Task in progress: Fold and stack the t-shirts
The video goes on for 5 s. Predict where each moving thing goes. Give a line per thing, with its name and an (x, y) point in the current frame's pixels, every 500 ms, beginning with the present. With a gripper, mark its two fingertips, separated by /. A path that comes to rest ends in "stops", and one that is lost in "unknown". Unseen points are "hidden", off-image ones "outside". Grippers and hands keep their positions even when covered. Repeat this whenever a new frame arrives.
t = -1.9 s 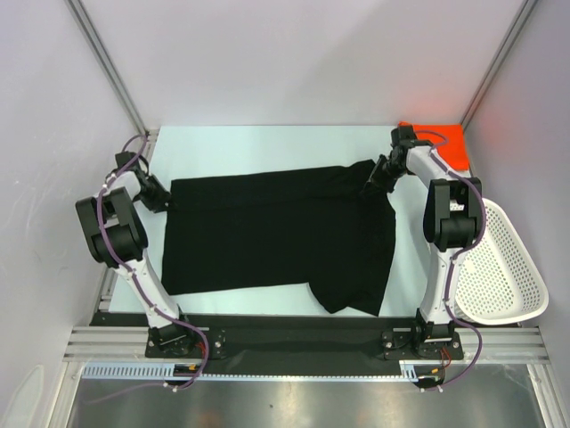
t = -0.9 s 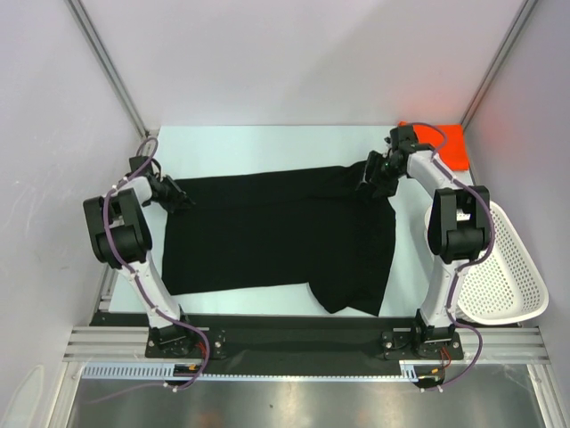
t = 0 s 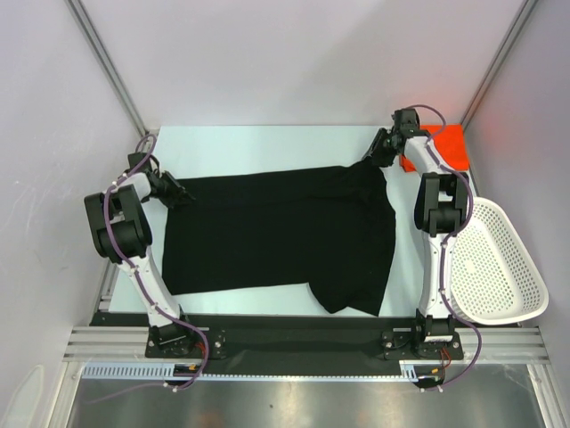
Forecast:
robot's left gripper: (190, 202)/(193, 199) (190, 202)/(193, 199) (188, 213)/(193, 208) (199, 223)/(204, 218) stops
robot's right gripper: (363, 160)/(369, 164) (370, 165)/(375, 168) (373, 179)/(388, 185) (358, 204)/(373, 205) (361, 204)/(368, 203) (343, 172)/(343, 172) (342, 143)/(341, 150) (354, 167)/(358, 171) (349, 186)/(356, 190) (348, 183)/(351, 185) (343, 185)/(343, 185)

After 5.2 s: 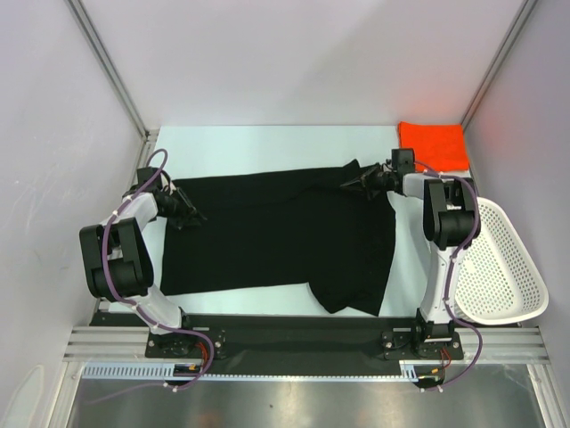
robot's right gripper: (342, 187)/(342, 187) (345, 184)/(345, 184) (344, 201)/(344, 201) (336, 189)/(336, 190) (330, 150)/(335, 162) (319, 171)/(330, 181) (314, 180)/(321, 188) (313, 179)/(315, 182) (320, 206)/(320, 206) (329, 221)/(329, 221) (336, 203)/(351, 219)

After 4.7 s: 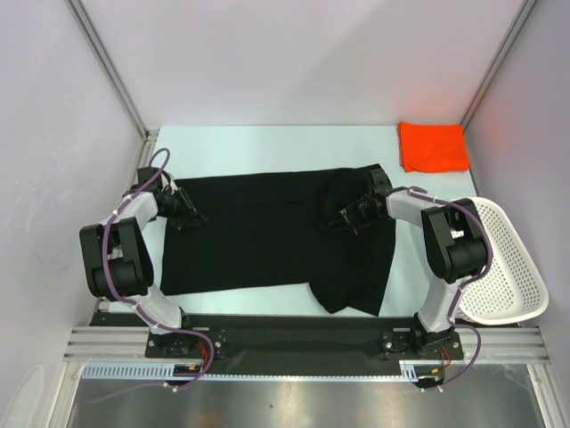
robot's right gripper: (332, 224)/(335, 230) (336, 154)/(353, 167) (324, 180)/(340, 186) (334, 184)/(336, 184) (355, 202)/(355, 202) (361, 216)/(364, 217) (323, 193)/(336, 193) (309, 222)/(317, 220) (313, 226)/(320, 224) (318, 232)/(321, 231) (317, 231)/(317, 231)

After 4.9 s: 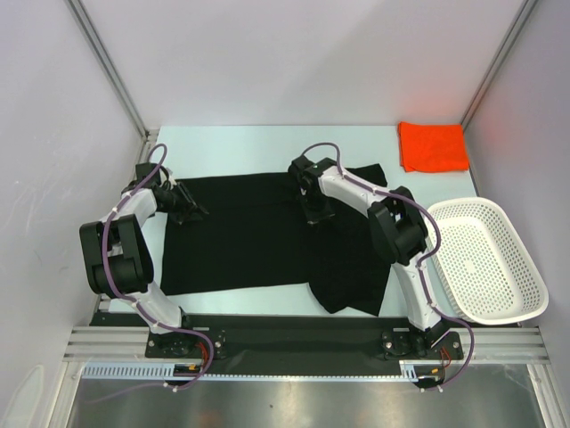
robot's left gripper: (201, 217)/(206, 212) (201, 217)/(206, 212) (200, 210)/(205, 205) (203, 202)/(207, 196) (197, 195)/(200, 190) (192, 199)/(196, 193) (182, 197)/(186, 191) (175, 199)/(180, 194) (175, 207)/(181, 201) (201, 217)/(208, 211) (202, 215)/(208, 210)
robot's right gripper: (318, 231)/(318, 231) (309, 239)/(311, 239) (333, 182)/(348, 187) (368, 162)/(381, 167) (370, 167)/(377, 170) (377, 167)/(377, 167) (380, 163)/(380, 163) (379, 154)/(392, 159) (363, 185)/(370, 187) (353, 219)/(361, 225) (353, 225)/(360, 230)

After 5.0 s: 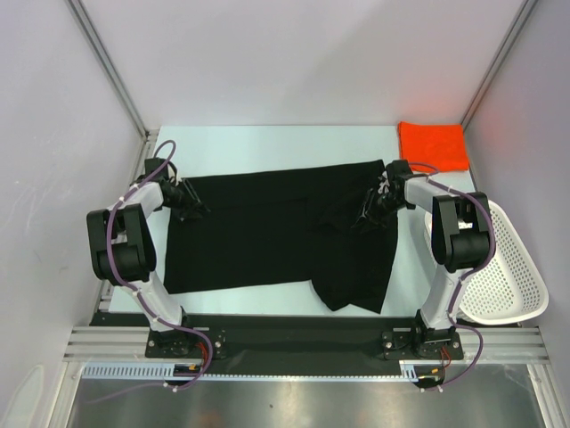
black t-shirt: (289, 231) (289, 231) (289, 231) (289, 231) (289, 231) (289, 231) (289, 231) (289, 231) (289, 231) (288, 227) (281, 211)
robot's left gripper: (202, 215)/(208, 210) (202, 215)/(208, 209) (202, 215)/(209, 209) (203, 215)/(209, 209) (203, 215)/(209, 209) (188, 194)/(196, 186) (171, 181)/(180, 172) (173, 183)/(182, 176) (180, 180)/(181, 179) (181, 174)/(181, 174) (178, 158)/(178, 158)
robot's right gripper: (353, 226)/(360, 231) (354, 230)/(359, 233) (361, 233)/(361, 233) (366, 236)/(366, 236) (370, 237)/(370, 237) (372, 187)/(390, 195) (373, 155)/(392, 160) (375, 158)/(393, 163) (374, 164)/(389, 167) (379, 169)/(379, 169) (373, 153)/(373, 153)

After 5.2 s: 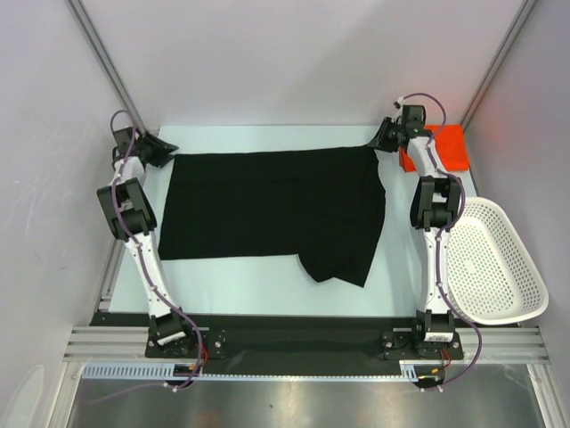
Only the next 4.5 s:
robot's left gripper: (174, 156)/(177, 149) (157, 182)/(169, 165) (161, 240)/(170, 227) (150, 265)/(153, 251) stops
robot's right gripper: (370, 145)/(373, 147) (381, 141)/(394, 148) (334, 196)/(354, 201) (330, 238)/(349, 240) (334, 237)/(352, 239) (341, 237)/(358, 240) (346, 240)/(364, 243) (352, 257)/(369, 262) (351, 251)/(368, 257) (352, 251)/(369, 256)

